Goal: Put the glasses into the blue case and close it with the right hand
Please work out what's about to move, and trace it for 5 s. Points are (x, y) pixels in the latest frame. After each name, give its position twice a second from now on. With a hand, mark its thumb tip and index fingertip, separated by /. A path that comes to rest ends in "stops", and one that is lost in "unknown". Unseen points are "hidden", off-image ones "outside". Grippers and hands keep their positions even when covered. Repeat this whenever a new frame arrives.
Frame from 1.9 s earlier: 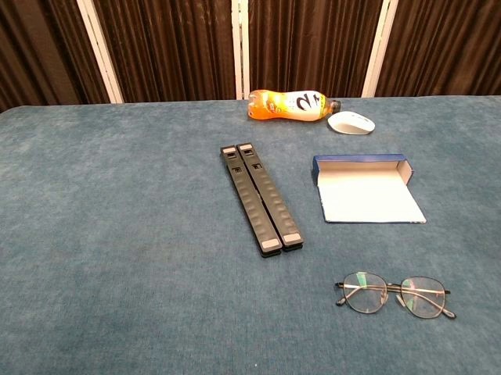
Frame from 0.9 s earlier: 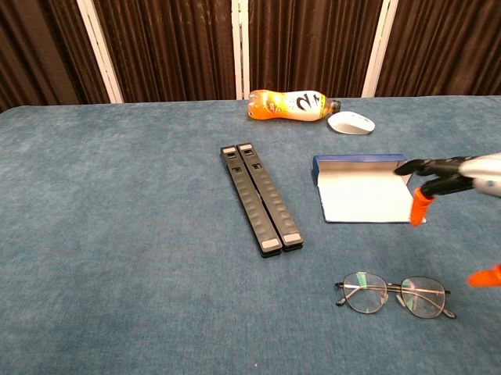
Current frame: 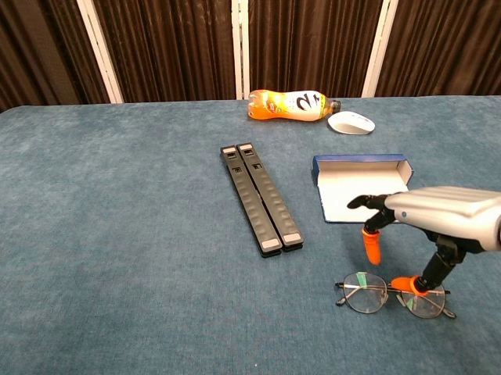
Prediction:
wire-rimmed glasses: (395, 295) (395, 295) (395, 295) (395, 291) (387, 267) (371, 211) (367, 179) stops
right robot hand: (392, 283)/(375, 263) (395, 296)/(383, 277) (396, 293)/(389, 281) (394, 287)/(394, 282) (384, 264)/(385, 260) (365, 204)/(367, 200) (363, 174)/(364, 170) (363, 172)/(364, 168) (364, 174)/(362, 163) (363, 168)/(352, 129) (368, 180)/(346, 123)

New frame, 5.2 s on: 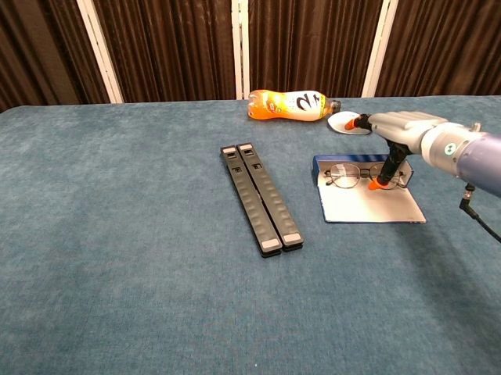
wire-rimmed glasses: (366, 177) (363, 174) (361, 171) (361, 170) (361, 170) (361, 170) (361, 170) (361, 170) (359, 169) (357, 166) (358, 172)
blue glasses case: (367, 188) (366, 186) (365, 185) (365, 185) (365, 185) (365, 185) (365, 185) (365, 185) (363, 183) (361, 171) (362, 177)
right robot hand: (369, 187)/(346, 127) (368, 184)/(351, 125) (366, 173)/(353, 115) (369, 178)/(347, 118) (382, 198)/(346, 139) (380, 211)/(345, 164) (372, 218)/(341, 177) (369, 223)/(341, 183) (367, 218)/(343, 187) (363, 193)/(352, 186) (365, 186)/(357, 180)

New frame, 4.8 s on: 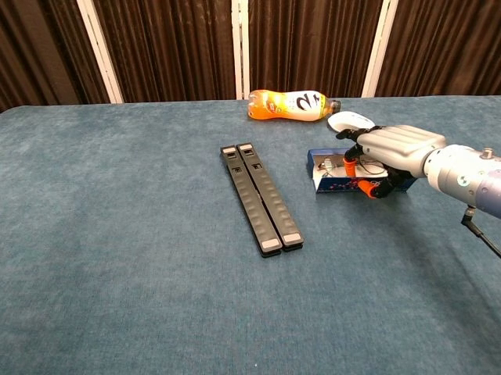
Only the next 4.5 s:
wire-rimmed glasses: (357, 166) (361, 184) (379, 217) hidden hidden hidden hidden hidden hidden hidden
blue glasses case: (361, 170) (363, 190) (383, 215) (377, 219) stops
right robot hand: (359, 184)/(352, 177) (376, 192)/(368, 186) (398, 209)/(386, 204) (378, 205)/(366, 201) (375, 214)/(332, 165) (398, 226)/(332, 159) (394, 245)/(331, 193) (385, 239)/(344, 210) (393, 233)/(346, 196) (419, 213)/(354, 145)

